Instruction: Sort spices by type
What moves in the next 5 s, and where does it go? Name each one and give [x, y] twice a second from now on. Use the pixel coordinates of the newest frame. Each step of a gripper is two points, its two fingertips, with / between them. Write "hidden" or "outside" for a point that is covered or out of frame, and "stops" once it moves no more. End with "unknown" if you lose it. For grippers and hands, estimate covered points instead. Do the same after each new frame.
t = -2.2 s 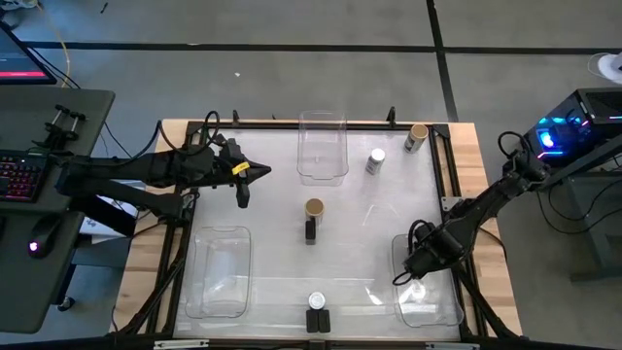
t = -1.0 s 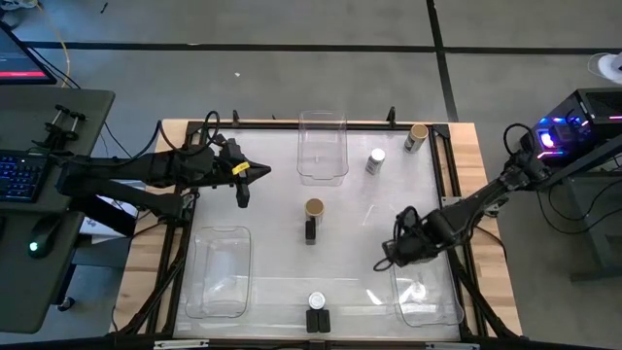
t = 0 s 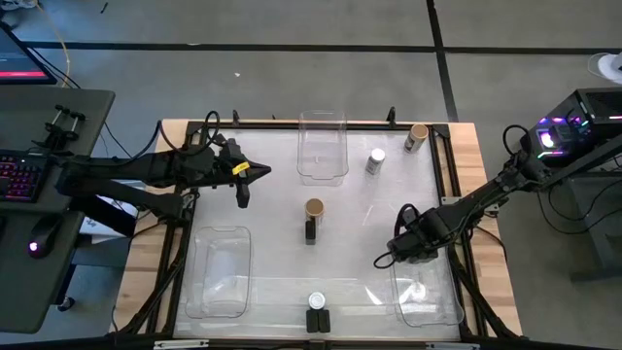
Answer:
robot's left gripper: [271, 169]/[271, 169] [271, 169]/[271, 169] [271, 169]/[271, 169] [271, 169]/[271, 169] [271, 169]/[271, 169] [271, 169]/[271, 169] [271, 169]/[271, 169] [271, 184]/[271, 184] [264, 209]/[264, 209] [259, 214]/[259, 214] [258, 215]/[258, 215]
robot's right gripper: [414, 247]/[414, 247] [412, 253]/[412, 253] [414, 254]/[414, 254] [416, 255]/[416, 255] [413, 246]/[413, 246] [416, 243]/[416, 243] [415, 244]/[415, 244] [370, 232]/[370, 232] [314, 239]/[319, 233] [307, 232]/[321, 225] [306, 235]/[320, 230]

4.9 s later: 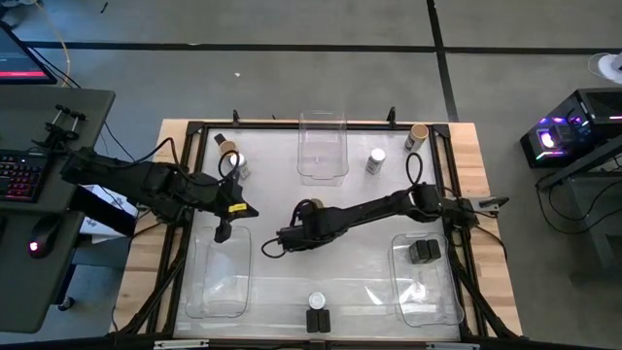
robot's left gripper: [258, 215]/[258, 215] [258, 214]/[258, 214] [259, 214]/[259, 214] [265, 206]/[265, 206] [266, 194]/[266, 194] [266, 193]/[266, 193] [266, 193]/[266, 193] [268, 197]/[268, 197] [271, 212]/[271, 212] [273, 218]/[273, 218] [273, 217]/[273, 217]
robot's right gripper: [305, 235]/[319, 231] [309, 238]/[318, 233] [345, 242]/[351, 236] [404, 251]/[412, 248] [408, 261]/[417, 260] [408, 254]/[420, 253] [407, 242]/[419, 240] [338, 292]/[339, 285] [322, 338]/[322, 338] [325, 324]/[325, 324] [352, 291]/[352, 291]

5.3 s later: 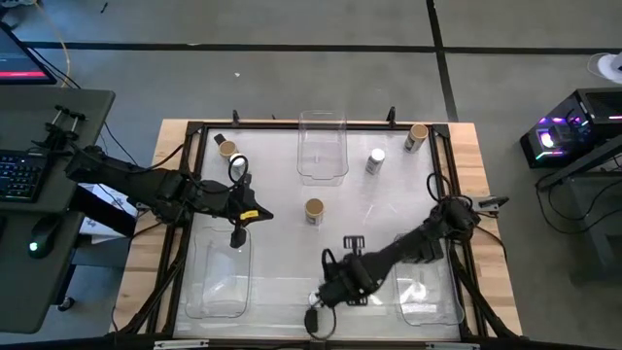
robot's left gripper: [273, 217]/[273, 217] [273, 217]/[273, 217] [272, 222]/[272, 222] [268, 234]/[268, 234] [267, 236]/[267, 236] [273, 225]/[273, 225] [275, 221]/[275, 221] stops
robot's right gripper: [351, 265]/[351, 265] [352, 233]/[352, 233] [353, 230]/[362, 224] [343, 239]/[358, 232] [344, 245]/[359, 238] [361, 239]/[367, 234] [415, 258]/[422, 255] [410, 264]/[418, 263] [404, 248]/[412, 247] [399, 245]/[411, 244] [399, 250]/[409, 246]

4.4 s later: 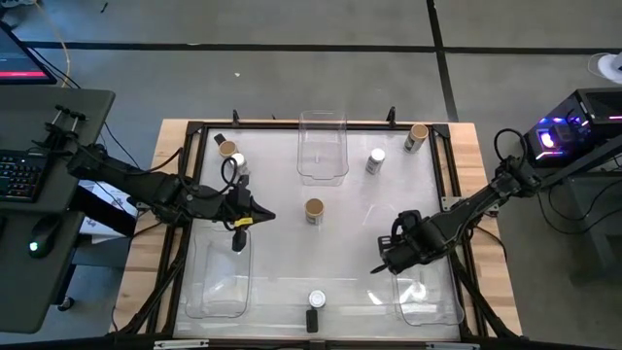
robot's right gripper: [400, 246]/[411, 245] [399, 244]/[410, 242] [407, 280]/[408, 280] [405, 272]/[405, 272] [402, 262]/[402, 262] [426, 261]/[426, 261] [371, 269]/[371, 269] [379, 297]/[379, 297] [390, 307]/[390, 307] [396, 309]/[396, 309] [343, 273]/[343, 273]

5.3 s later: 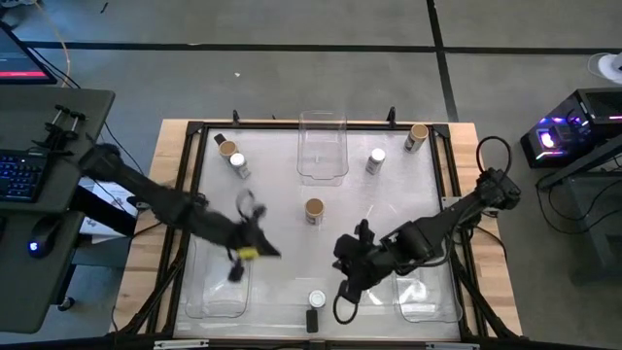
black-lidded green spice tin: [312, 321] [312, 321] hidden hidden [318, 324] hidden hidden hidden hidden hidden [340, 250]
robot's left gripper: [282, 257]/[282, 257] [281, 261]/[281, 261] [279, 254]/[279, 254] [279, 252]/[279, 252] [280, 250]/[280, 250] [280, 250]/[280, 250] [279, 250]/[279, 250] [280, 249]/[280, 249] [279, 249]/[279, 249] [298, 239]/[298, 239] [329, 242]/[329, 242]
robot's right gripper: [334, 268]/[334, 268] [320, 331]/[320, 331] [312, 326]/[312, 326] [322, 325]/[322, 325] [337, 331]/[337, 331] [320, 330]/[320, 330] [340, 324]/[340, 324] [353, 281]/[353, 281] [340, 247]/[340, 247] [358, 252]/[358, 252] [352, 261]/[352, 261]

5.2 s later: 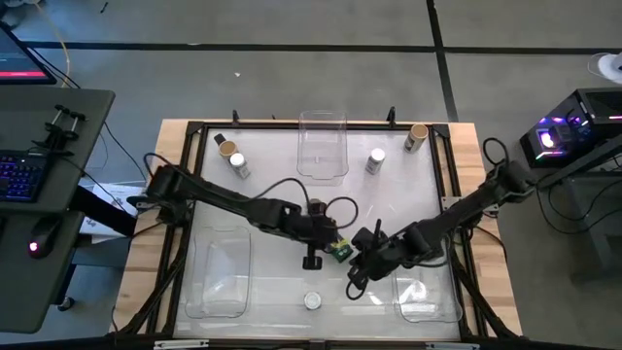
robot's left gripper: [332, 242]/[332, 242] [332, 240]/[332, 240] [331, 230]/[331, 230] [331, 229]/[331, 229] [332, 231]/[332, 231] [329, 233]/[329, 233] [328, 239]/[328, 239] [324, 239]/[324, 239] [323, 242]/[323, 242] [328, 242]/[328, 242] [315, 222]/[315, 222]
robot's right gripper: [349, 263]/[349, 263] [349, 265]/[349, 265] [350, 264]/[350, 264] [349, 262]/[349, 262] [349, 262]/[349, 262] [349, 259]/[349, 259] [346, 258]/[346, 258] [342, 256]/[342, 256] [339, 253]/[339, 253] [334, 250]/[334, 250] [340, 242]/[340, 242]

